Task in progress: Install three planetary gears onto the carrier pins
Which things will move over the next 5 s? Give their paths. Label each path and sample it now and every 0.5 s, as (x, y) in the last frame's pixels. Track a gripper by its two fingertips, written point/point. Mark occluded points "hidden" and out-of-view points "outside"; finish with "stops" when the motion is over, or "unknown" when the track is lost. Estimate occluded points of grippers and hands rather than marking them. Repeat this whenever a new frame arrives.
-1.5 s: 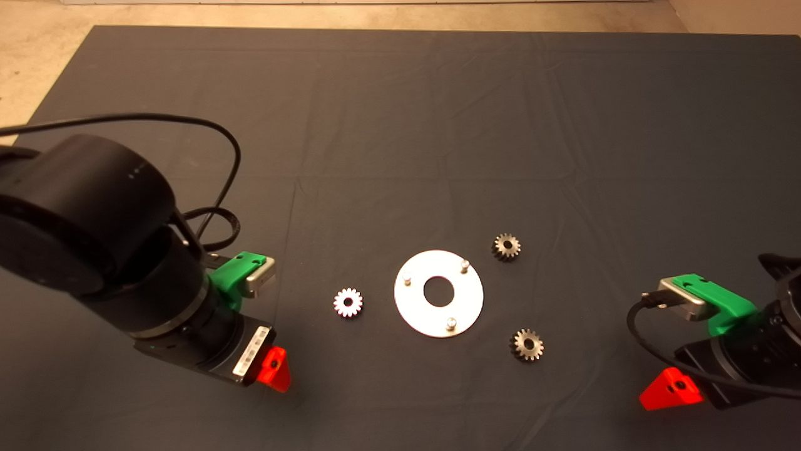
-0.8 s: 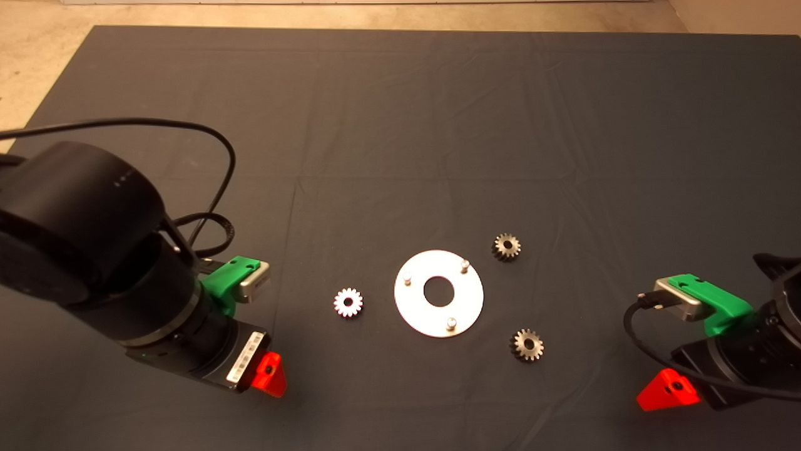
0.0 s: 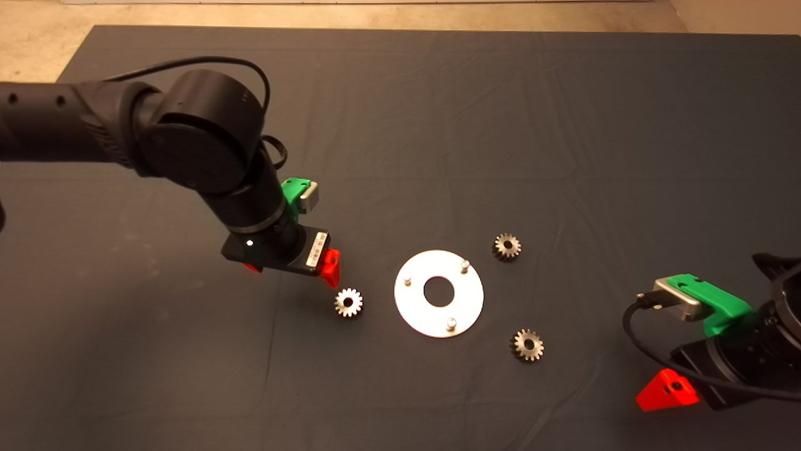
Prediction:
robot's left gripper: (269, 276)/(334, 285) (288, 293)/(348, 301) (305, 291)/(364, 299) (320, 293)/(378, 303) (319, 295)/(377, 304) (320, 296)/(377, 304) (320, 295)/(377, 304) (319, 305)/(375, 314) (330, 305)/(381, 315) (331, 303)/(377, 312) (333, 302)/(373, 309)

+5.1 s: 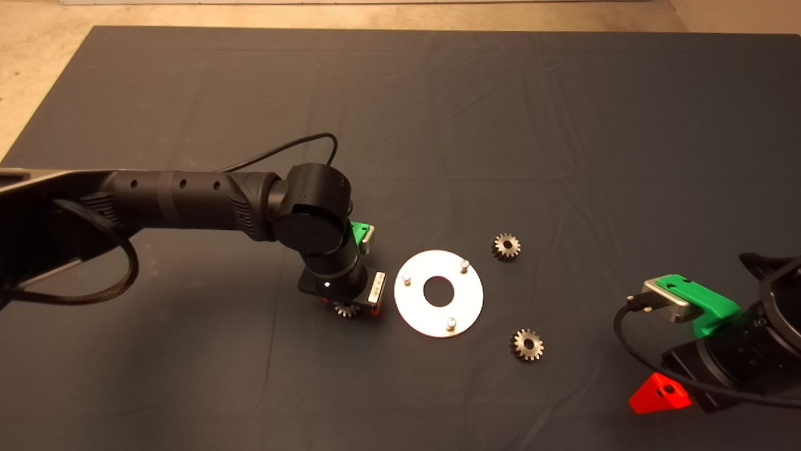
small metal gear: (348, 303) (348, 304) (349, 304) (349, 304) (349, 304) (356, 295) (372, 281) (389, 279) (402, 276) stops
robot's left gripper: (335, 302)/(372, 309) (339, 303)/(370, 309) (341, 303)/(368, 308) (342, 303)/(364, 308) (344, 304)/(363, 308) (344, 299)/(363, 303) (373, 284)/(393, 289) (388, 278)/(408, 283) (396, 271)/(416, 276) stops

